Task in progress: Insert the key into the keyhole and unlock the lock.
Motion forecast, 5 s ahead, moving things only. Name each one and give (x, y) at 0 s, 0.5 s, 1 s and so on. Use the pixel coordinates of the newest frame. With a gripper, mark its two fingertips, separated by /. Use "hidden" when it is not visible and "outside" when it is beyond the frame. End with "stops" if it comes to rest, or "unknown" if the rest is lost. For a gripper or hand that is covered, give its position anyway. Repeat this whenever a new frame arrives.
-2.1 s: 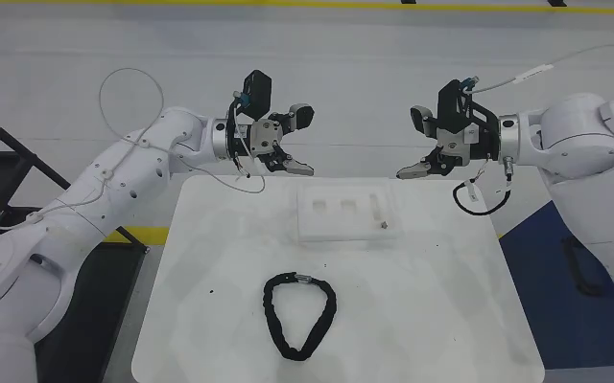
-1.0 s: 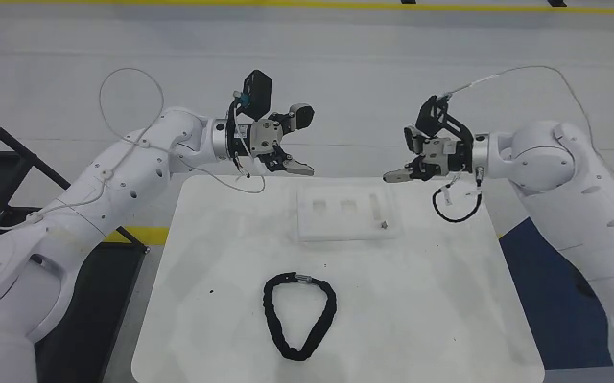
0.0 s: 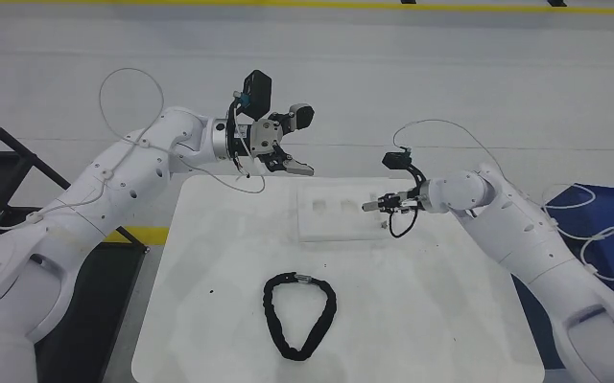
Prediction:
small metal key: (384, 226) (384, 226) (384, 226) hidden hidden hidden hidden hidden hidden (374, 212) (374, 211)
robot's right gripper: (360, 208)/(395, 203) (361, 213)/(396, 213) (358, 216)/(395, 213) (359, 228)/(397, 218) (368, 226)/(390, 222) (374, 228)/(385, 227) (377, 226)/(382, 226) (382, 224)/(383, 224) (382, 213)/(383, 213) (371, 208)/(372, 208) (373, 209)/(373, 209)

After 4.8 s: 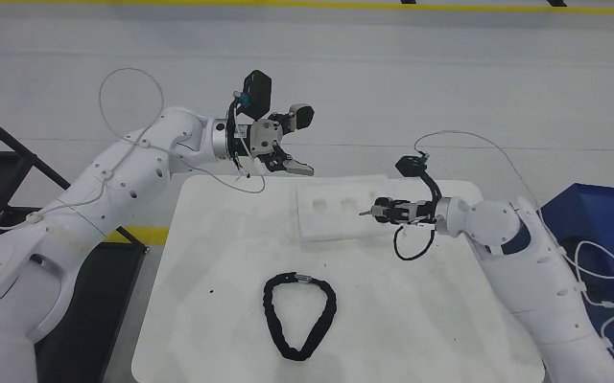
robot's left gripper: (313, 112)/(313, 176) (313, 112)/(313, 176) (313, 112)/(313, 176) (306, 133)/(308, 193) (304, 191)/(294, 249) (299, 215)/(290, 268) (298, 217)/(289, 268) (295, 238)/(287, 289) (302, 254)/(286, 306) (305, 263)/(291, 304) (305, 276)/(299, 293)
robot's right gripper: (369, 210)/(370, 210) (380, 205)/(381, 205) stops

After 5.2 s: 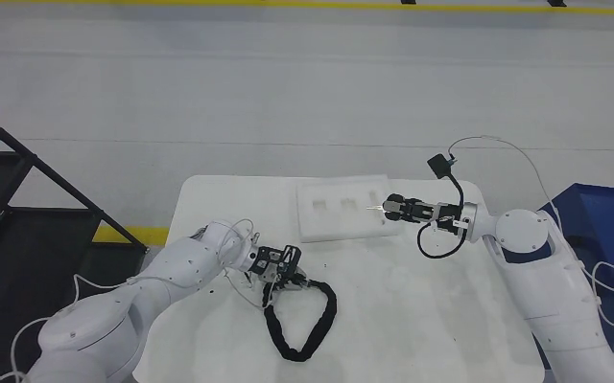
small metal key: (379, 208) (379, 208) (378, 218) (377, 235) (375, 246) (373, 248) (373, 243) (369, 242) (365, 243) (362, 241) (360, 239)
black chain lock: (300, 317) (303, 315) (307, 308) (314, 296) (322, 283) (330, 267) (335, 261) stops
robot's left gripper: (304, 281)/(302, 288) (313, 275)/(311, 281) (324, 267)/(323, 274) (330, 261)/(328, 269) (330, 261)/(329, 269) (338, 247)/(338, 256) (344, 240)/(344, 248) (343, 238)/(344, 247) (337, 240)/(338, 248) stops
robot's right gripper: (380, 205)/(381, 205) (380, 205)/(381, 205) (373, 226)/(373, 226) (374, 245)/(374, 245) (376, 241)/(377, 241) (374, 246)/(374, 246) (376, 239)/(376, 238) (375, 237)/(376, 236) (366, 243)/(366, 243) (362, 238)/(363, 237) (360, 237)/(360, 237)

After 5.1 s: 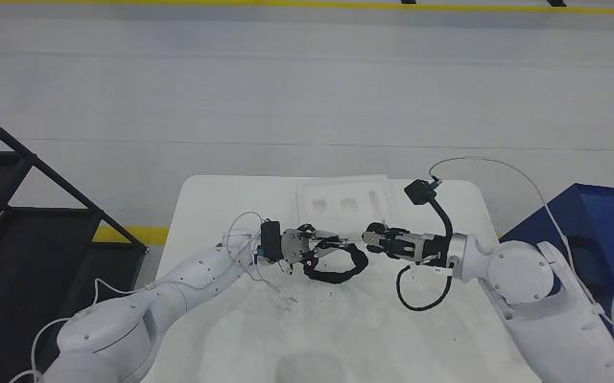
small metal key: (360, 238) (359, 239) (358, 239) (355, 240) (354, 240) (353, 239) (353, 237) (355, 231) (356, 226) (353, 228) (351, 228)
black chain lock: (336, 261) (336, 261) (336, 261) (336, 261) (336, 261) (337, 261) (336, 260) (334, 257) (329, 255) (326, 256) (324, 257)
robot's left gripper: (339, 238)/(340, 246) (340, 239)/(341, 246) (340, 238)/(341, 246) (341, 237)/(342, 245) (340, 238)/(341, 246) (341, 239)/(342, 247) (342, 237)/(343, 245) (339, 224)/(340, 231) (335, 225)/(335, 232) stops
robot's right gripper: (360, 236)/(360, 236) (359, 236)/(360, 236) (358, 236)/(359, 236) (355, 236)/(356, 235) (352, 236)/(353, 235) (350, 236)/(350, 236) (343, 234)/(351, 232) (359, 256)/(375, 223) (359, 275)/(374, 233) (359, 276)/(376, 225) (353, 288)/(368, 220)

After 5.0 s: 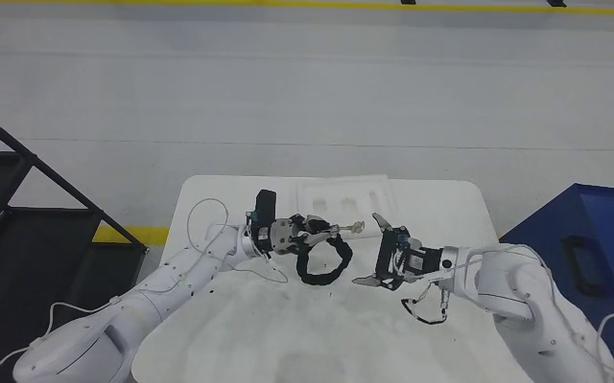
small metal key: (351, 228) (355, 237) (357, 236) (356, 239) (357, 245) (359, 250) (360, 252) (360, 274) (361, 316) (365, 345) (365, 345)
black chain lock: (324, 257) (327, 260) (329, 260) (328, 262) (328, 265) (329, 267) (334, 274) (334, 285) (330, 297) (329, 304) (329, 304)
robot's left gripper: (330, 225)/(330, 232) (337, 232)/(337, 239) (341, 235)/(341, 243) (339, 238)/(339, 245) (339, 242)/(339, 249) (340, 243)/(340, 250) (346, 252)/(346, 260) (338, 263)/(337, 270) (349, 263)/(344, 306) (325, 178)/(323, 236) (307, 130)/(309, 193)
robot's right gripper: (353, 288)/(368, 220) (341, 293)/(355, 225) (339, 290)/(353, 222) (359, 281)/(371, 213) (356, 256)/(359, 238) (355, 254)/(355, 253) (355, 251)/(355, 250) (370, 269)/(380, 218) (383, 269)/(393, 210) (384, 235)/(392, 178) (394, 190)/(404, 137)

